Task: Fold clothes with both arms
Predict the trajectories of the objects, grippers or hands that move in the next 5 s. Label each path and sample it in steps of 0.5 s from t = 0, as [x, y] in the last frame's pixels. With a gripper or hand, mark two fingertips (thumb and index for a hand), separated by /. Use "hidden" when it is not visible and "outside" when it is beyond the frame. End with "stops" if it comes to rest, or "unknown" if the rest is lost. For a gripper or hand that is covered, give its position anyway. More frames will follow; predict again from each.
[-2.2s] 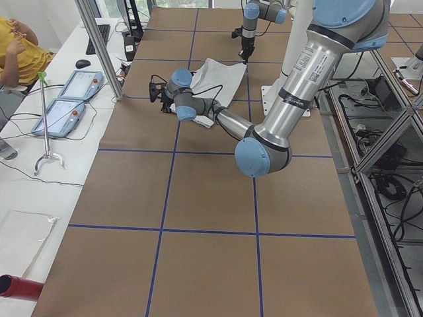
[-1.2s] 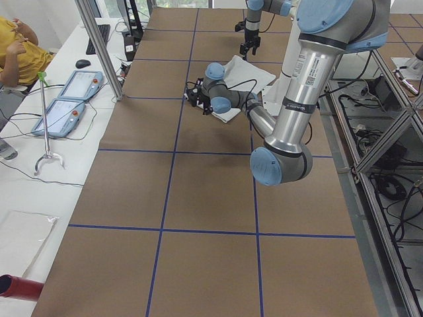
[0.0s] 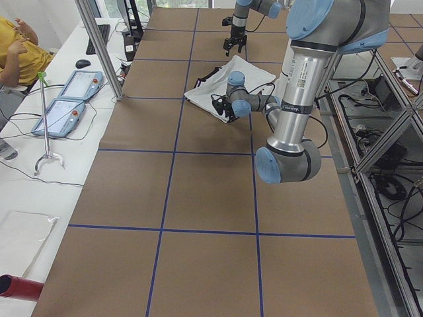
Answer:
white shirt with black trim: [229, 88] [222, 93] [215, 98] [203, 102] [194, 104] stops
hand on the left: [21, 42]/[28, 40] [20, 40]/[26, 37] [18, 38]/[24, 35] [14, 37]/[19, 34] [11, 37]/[16, 34] [13, 37]/[18, 34] [17, 40]/[23, 38] [21, 44]/[28, 45] [23, 45]/[30, 47] [22, 45]/[28, 46] [20, 43]/[26, 43]
hand on the right: [17, 26]/[15, 20] [17, 27]/[15, 22] [18, 29]/[15, 25] [20, 30]/[15, 27] stops
robot's left gripper: [229, 122]/[226, 117] [216, 121]/[216, 121] [187, 118]/[187, 118] [154, 116]/[154, 116] [150, 113]/[150, 109] [166, 110]/[165, 100] [170, 112]/[169, 102] stops
robot's right gripper: [228, 56]/[239, 53] [228, 56]/[239, 53] [228, 56]/[239, 53] [228, 57]/[239, 54] [225, 62]/[236, 58] [216, 71]/[221, 64] [204, 85]/[203, 74] [199, 90]/[197, 79] [198, 91]/[196, 79] stops

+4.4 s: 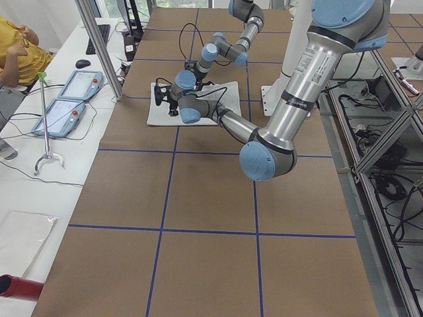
hand on the left: [22, 45]/[28, 46] [20, 43]/[26, 43] [18, 41]/[24, 40] [17, 40]/[23, 37] [15, 39]/[22, 37] [15, 38]/[21, 36] [16, 37]/[22, 34] [17, 38]/[24, 37] [16, 38]/[24, 38] [13, 35]/[20, 34] [13, 34]/[21, 33]
robot's right gripper: [195, 91]/[193, 79] [195, 93]/[193, 81] [194, 89]/[191, 78] [192, 77]/[189, 66] [201, 75]/[203, 66] [219, 81]/[227, 76] [227, 85]/[238, 82] [232, 88]/[243, 85] [230, 89]/[241, 86] [230, 91]/[240, 88] [232, 90]/[234, 90]

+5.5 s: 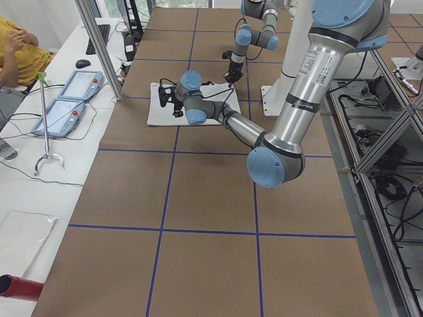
white shirt with black trim: [194, 104] [194, 104] [194, 104] [194, 104] [194, 104] [194, 104] [195, 103] [198, 102] [201, 101] stops
robot's left gripper: [174, 115]/[172, 103] [205, 112]/[201, 101] [231, 120]/[225, 111] [239, 123]/[234, 115] [242, 123]/[238, 117] [243, 124]/[238, 117] [242, 123]/[240, 119] [241, 117]/[241, 117] [244, 98]/[244, 98] [248, 80]/[248, 80] [229, 80]/[228, 80]
robot's right gripper: [230, 88]/[231, 88] [232, 87]/[233, 87] [233, 87]/[234, 87] [234, 87]/[234, 87] [234, 87]/[234, 87] [234, 87]/[234, 87] [234, 87]/[234, 87] [234, 87]/[234, 87] [239, 79]/[240, 79] [244, 66]/[244, 66] [224, 66]/[225, 65]

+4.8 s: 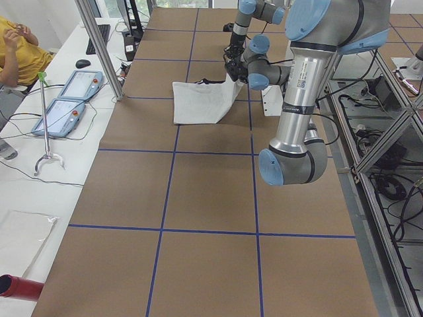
white shirt with black trim: [205, 100] [201, 99] [198, 99] [195, 99] stops
robot's left gripper: [238, 79]/[238, 79] [212, 84]/[212, 83] [194, 89]/[194, 89] [180, 100]/[179, 99] [165, 111]/[163, 101] [163, 114]/[163, 104] [164, 129]/[169, 118] [167, 158]/[180, 144] [171, 175]/[185, 160] [178, 176]/[190, 159] [175, 192]/[185, 173]
robot's right gripper: [233, 65]/[233, 64] [211, 68]/[212, 68] [194, 72]/[194, 72] [179, 76]/[180, 75] [163, 72]/[171, 69] [163, 60]/[172, 55] [176, 37]/[180, 31] [188, 17]/[190, 12] [196, 11]/[197, 6] [198, 10]/[199, 5] [202, 9]/[202, 4]

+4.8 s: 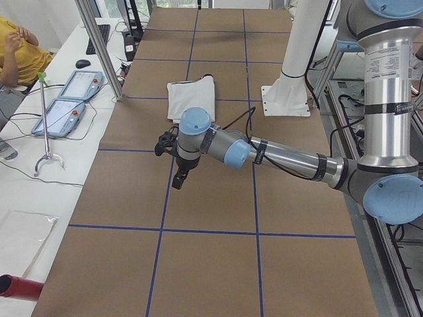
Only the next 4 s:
hand on the left: [13, 34]/[20, 33] [11, 34]/[19, 32] [10, 35]/[18, 33] [9, 35]/[17, 34] [9, 35]/[17, 35] [10, 36]/[18, 36] [14, 37]/[22, 39] [17, 39]/[25, 42] [17, 40]/[25, 42]
hand on the right: [18, 33]/[14, 31] [20, 35]/[15, 33] [15, 29]/[10, 26] [10, 23]/[5, 19] [6, 19]/[2, 15] [5, 19]/[2, 15] [14, 28]/[10, 26] [22, 38]/[17, 37] [24, 41]/[19, 39]
robot's left gripper: [179, 186]/[189, 168] [169, 200]/[181, 180] [167, 205]/[179, 186] [165, 204]/[177, 184] [166, 206]/[178, 186] [165, 203]/[178, 184] stops
robot's right gripper: [200, 10]/[200, 5] [205, 9]/[205, 4] stops

